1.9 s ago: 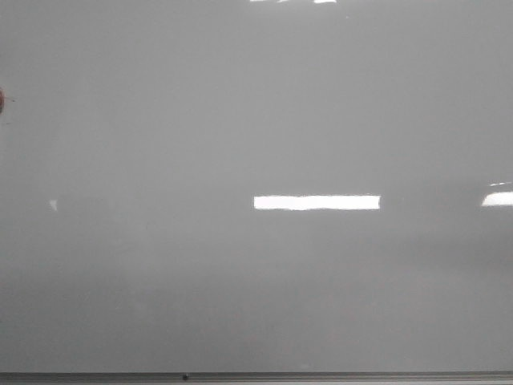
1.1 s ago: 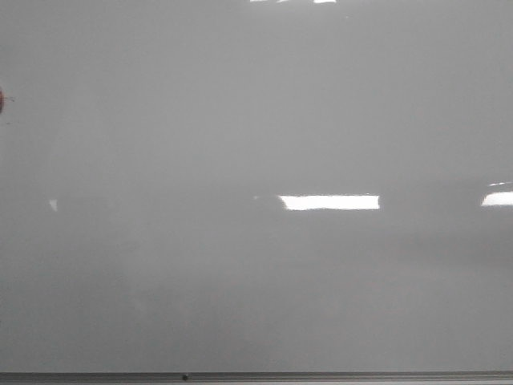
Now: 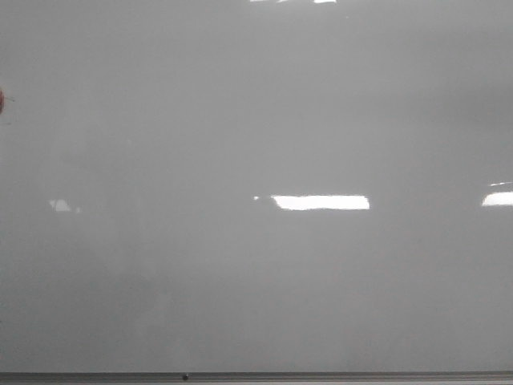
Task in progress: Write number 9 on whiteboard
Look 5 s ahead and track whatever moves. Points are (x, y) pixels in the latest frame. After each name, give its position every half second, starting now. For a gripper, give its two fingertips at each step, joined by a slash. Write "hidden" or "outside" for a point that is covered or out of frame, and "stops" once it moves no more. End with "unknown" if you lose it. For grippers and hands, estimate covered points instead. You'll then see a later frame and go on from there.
black marker with red magnet: (1, 100) (1, 100) (1, 100) (1, 100) (1, 100) hidden hidden (59, 40) (143, 55) (228, 70) (229, 76)
left gripper: outside outside outside outside (8, 121)/(7, 76) (6, 117)/(15, 86) (3, 17)/(1, 5) (49, 92)/(38, 65) (121, 121)/(118, 92) (193, 149)/(198, 120) (194, 157)/(201, 127)
right gripper: outside outside outside outside outside outside outside outside outside (309, 80)/(269, 55) (307, 69)/(269, 43)

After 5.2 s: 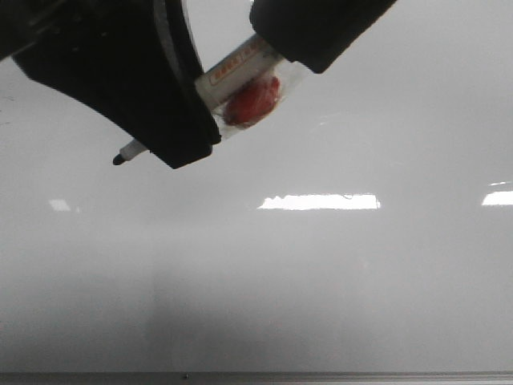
black marker with red magnet: (228, 78) (342, 65) (454, 28) (394, 28) (363, 48) (360, 94) (364, 119) (389, 101) (432, 84) (440, 78) (337, 39)
left gripper: (193, 160)/(202, 130) (144, 83)/(163, 58) outside outside outside outside outside (74, 38)/(62, 23) (320, 109)/(309, 74) (380, 118)/(368, 87) (286, 67)/(266, 51)
right gripper: (306, 64)/(269, 38) (410, 54)/(377, 31) (506, 31)/(491, 10) (427, 32)/(416, 11) (379, 58)/(382, 43) (368, 112)/(391, 107) (384, 139)/(398, 125) (439, 127)/(432, 91) (497, 104)/(486, 65) (511, 96)/(493, 56) outside

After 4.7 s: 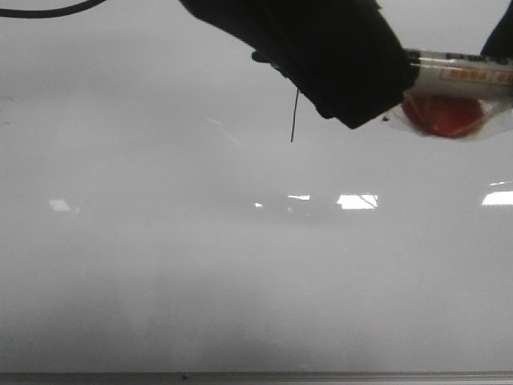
black marker with red magnet: (439, 77) (292, 23) (178, 43) (65, 62) (21, 69) stops
left gripper: (377, 114)/(365, 87) (246, 47)/(224, 36) (163, 62)/(147, 66) (80, 78)/(71, 96) outside outside outside outside outside outside outside

